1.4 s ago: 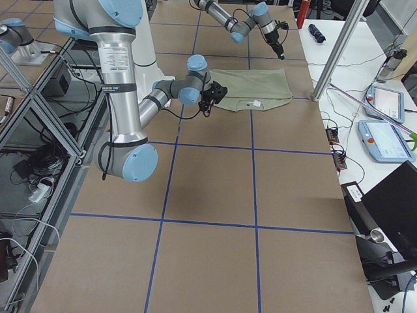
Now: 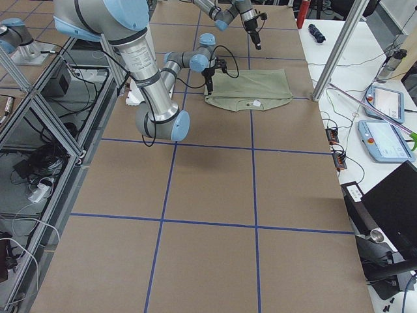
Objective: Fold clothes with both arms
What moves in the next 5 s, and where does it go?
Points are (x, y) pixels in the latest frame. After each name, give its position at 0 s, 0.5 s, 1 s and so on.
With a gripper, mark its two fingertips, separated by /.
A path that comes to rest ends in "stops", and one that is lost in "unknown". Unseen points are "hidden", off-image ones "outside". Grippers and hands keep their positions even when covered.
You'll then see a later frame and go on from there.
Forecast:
robot's right gripper: (207, 85)/(210, 95) (207, 85)/(212, 94) (207, 90)/(212, 97) (207, 93)/(211, 100) (206, 105)/(211, 112) (203, 106)/(208, 114) (219, 98)/(224, 106) (233, 93)/(237, 101) (238, 99)/(242, 107) (241, 106)/(246, 116) (249, 98)/(254, 106)

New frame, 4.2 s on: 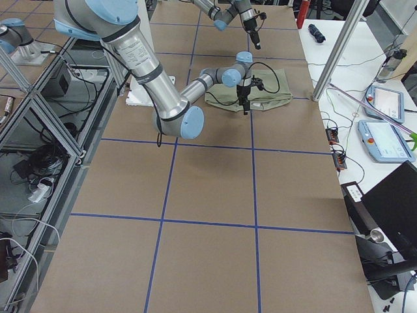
robot's left gripper: (257, 49)/(259, 50) (258, 49)/(259, 50) (257, 49)/(259, 50) (257, 49)/(259, 50) (256, 48)/(259, 49) (256, 48)/(259, 49) (256, 48)/(259, 49) (256, 48)/(259, 48) (255, 47)/(257, 47) (236, 52)/(240, 51) (222, 63)/(227, 63)
robot's right gripper: (240, 105)/(245, 114) (243, 103)/(248, 112) (250, 94)/(254, 103) (235, 90)/(233, 100) (220, 91)/(213, 101) (216, 94)/(207, 104) (215, 97)/(207, 104) (211, 101)/(210, 102) (210, 99)/(210, 100) (207, 98)/(206, 99) (202, 99)/(201, 100)

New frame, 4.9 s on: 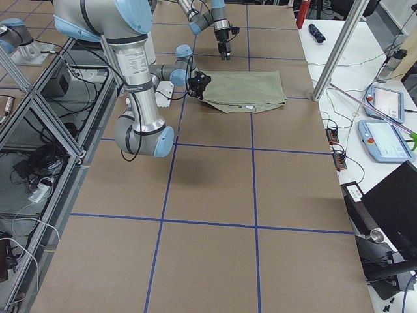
robot's left gripper: (224, 61)/(228, 61) (210, 67)/(215, 69) (203, 69)/(208, 72) (200, 71)/(204, 74) (199, 71)/(203, 74) (198, 72)/(202, 74) (199, 72)/(202, 74) (200, 73)/(201, 74) (199, 72)/(201, 74) (200, 73)/(200, 73) (198, 70)/(198, 70)

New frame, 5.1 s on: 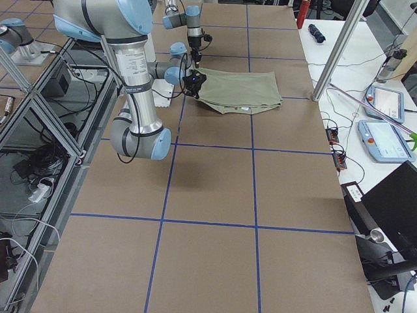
robot's left gripper: (197, 69)/(198, 69) (193, 63)/(193, 63) (198, 60)/(198, 60) (227, 58)/(227, 58) (245, 62)/(246, 62) (253, 68)/(253, 68) (261, 67)/(262, 69) (266, 60)/(268, 63) (269, 40)/(268, 44) (268, 18)/(266, 21) outside/(266, 1)
robot's right gripper: (198, 98)/(197, 99) (186, 94)/(185, 94) (197, 91)/(197, 92) (225, 91)/(225, 92) (251, 97)/(250, 98) (257, 100)/(257, 101) (267, 106)/(264, 111) (279, 112)/(274, 124) (285, 136)/(283, 151) (286, 168)/(289, 186) (272, 186)/(275, 207)

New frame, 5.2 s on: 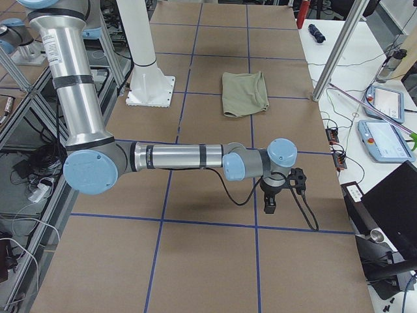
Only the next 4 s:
robot's left gripper: outside outside outside outside outside outside outside outside outside/(240, 0)
robot's right gripper: (265, 189)/(267, 210) (262, 189)/(264, 210) (259, 198)/(259, 220) (250, 202)/(250, 224) (251, 195)/(251, 217) (248, 192)/(248, 214) (247, 194)/(247, 216) stops

